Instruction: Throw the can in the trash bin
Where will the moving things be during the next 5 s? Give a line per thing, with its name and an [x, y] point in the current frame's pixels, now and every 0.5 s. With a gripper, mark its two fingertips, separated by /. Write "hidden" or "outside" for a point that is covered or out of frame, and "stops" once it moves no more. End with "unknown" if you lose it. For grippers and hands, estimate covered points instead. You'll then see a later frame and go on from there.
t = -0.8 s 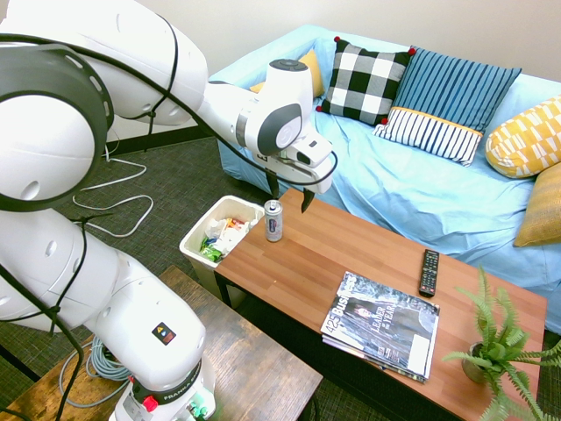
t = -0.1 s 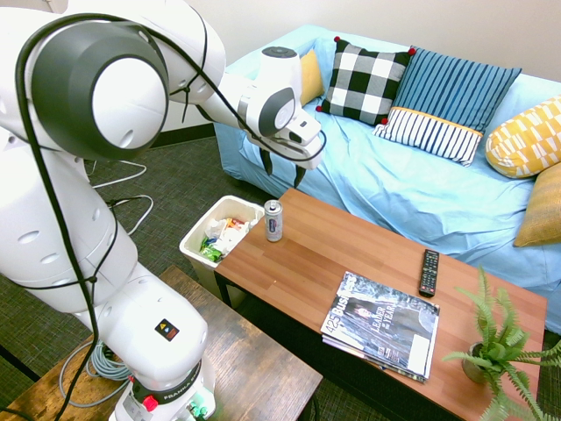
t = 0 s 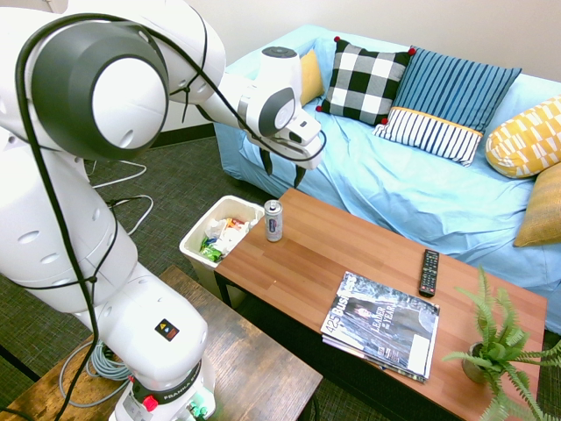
silver drink can: [273, 221] [273, 221] [273, 221] [273, 221] [273, 221] [276, 218] [278, 212] [265, 195] [245, 192] [230, 195] [220, 199]
gripper: [296, 186]/[273, 175] [284, 199]/[263, 188] [286, 211]/[267, 200] [285, 221]/[266, 210] [288, 224]/[270, 212] [287, 223]/[275, 215] [287, 211]/[276, 204] [273, 192]/[260, 187] [254, 188]/[241, 183] [237, 193]/[224, 189] [228, 197]/[215, 194]

